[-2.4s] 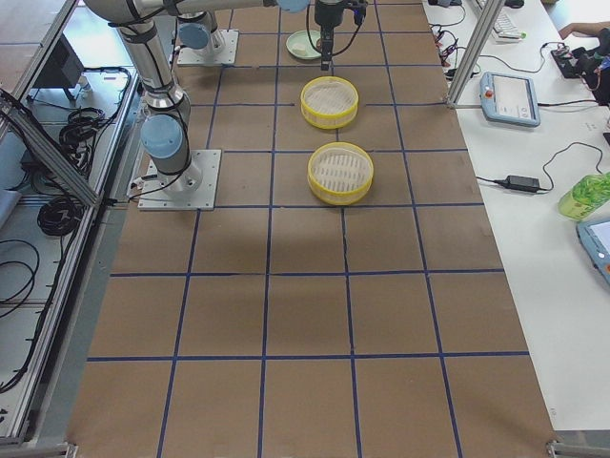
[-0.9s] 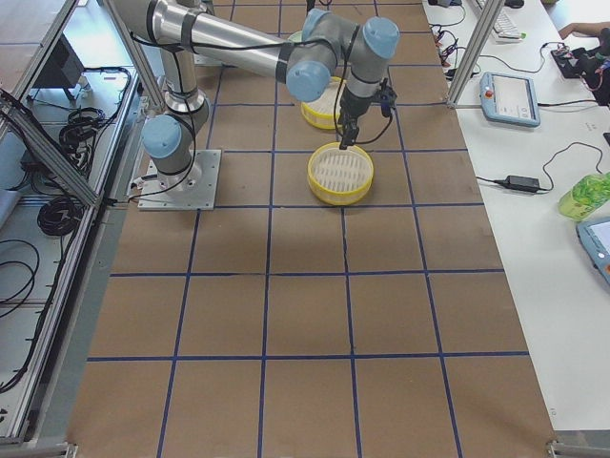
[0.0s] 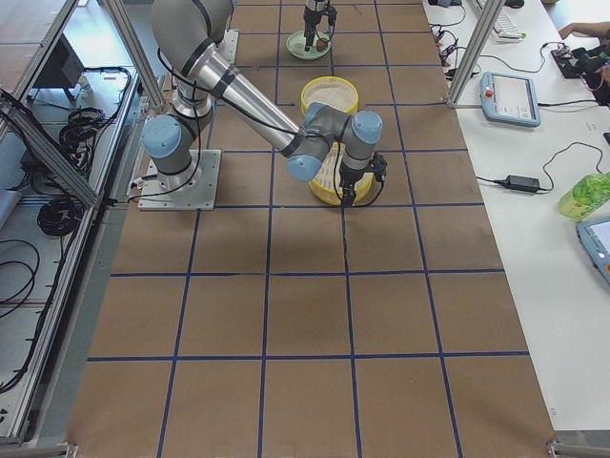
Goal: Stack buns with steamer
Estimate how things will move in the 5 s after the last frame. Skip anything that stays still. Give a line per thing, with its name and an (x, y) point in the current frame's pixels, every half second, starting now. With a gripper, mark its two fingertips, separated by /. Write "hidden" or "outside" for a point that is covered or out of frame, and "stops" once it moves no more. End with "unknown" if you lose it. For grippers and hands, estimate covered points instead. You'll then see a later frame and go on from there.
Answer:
yellow steamer basket: (340, 173) (340, 174) (340, 172) (341, 154) (341, 135) (341, 116) (342, 100) (342, 88) (338, 88) (334, 88) (332, 89)
right gripper: (346, 207)/(346, 199) (346, 205)/(346, 199) (346, 201)/(346, 197) (345, 181)/(345, 177) (344, 161)/(344, 157) (343, 141)/(343, 137) (344, 121)/(344, 118) (343, 108)/(343, 104) (339, 107)/(339, 104) (336, 107)/(336, 103) (335, 108)/(335, 104)
left gripper: (308, 52)/(309, 44) (308, 50)/(309, 43) (309, 49)/(310, 43) (317, 53)/(317, 47) (324, 56)/(325, 51) (330, 58)/(330, 52) (328, 52)/(328, 46) (326, 47)/(326, 42) (324, 46)/(324, 40) stops

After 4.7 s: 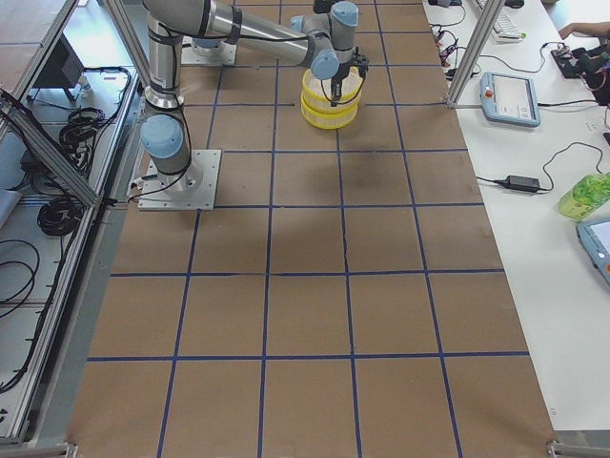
right gripper: (335, 107)/(335, 103) (335, 108)/(335, 104) (335, 110)/(335, 106) (337, 107)/(337, 103) (340, 104)/(340, 99) (341, 95)/(341, 90) (332, 86)/(332, 81) (325, 79)/(325, 74) stops

